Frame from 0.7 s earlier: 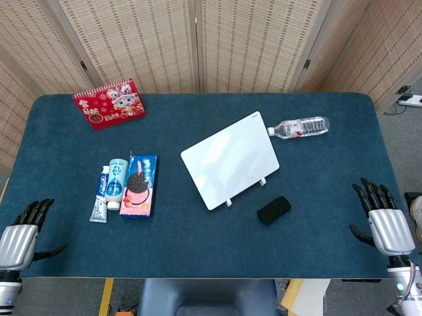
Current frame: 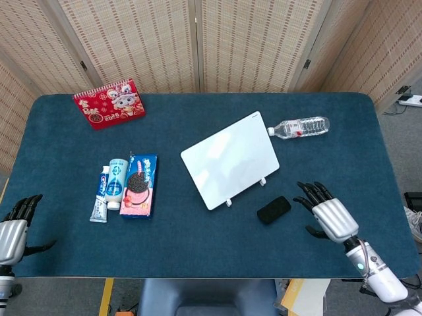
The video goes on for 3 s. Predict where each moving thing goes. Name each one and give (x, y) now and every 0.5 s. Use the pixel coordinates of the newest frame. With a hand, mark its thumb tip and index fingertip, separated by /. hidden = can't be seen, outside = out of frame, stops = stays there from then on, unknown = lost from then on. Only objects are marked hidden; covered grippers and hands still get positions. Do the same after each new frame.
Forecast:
black whiteboard eraser: (274, 210) (274, 210) (272, 209) (269, 192) (245, 162) (239, 154) (239, 153)
left robot hand: (56, 241)/(42, 195) (49, 241)/(36, 196) (45, 241)/(31, 196) (45, 241)/(31, 196) (46, 243)/(33, 197) (46, 245)/(33, 199) (43, 244)/(28, 198)
right robot hand: (306, 227)/(293, 199) (286, 219)/(272, 196) (276, 214)/(265, 196) (274, 201)/(264, 180) (251, 172)/(242, 150) (244, 166)/(232, 133) (250, 172)/(239, 140)

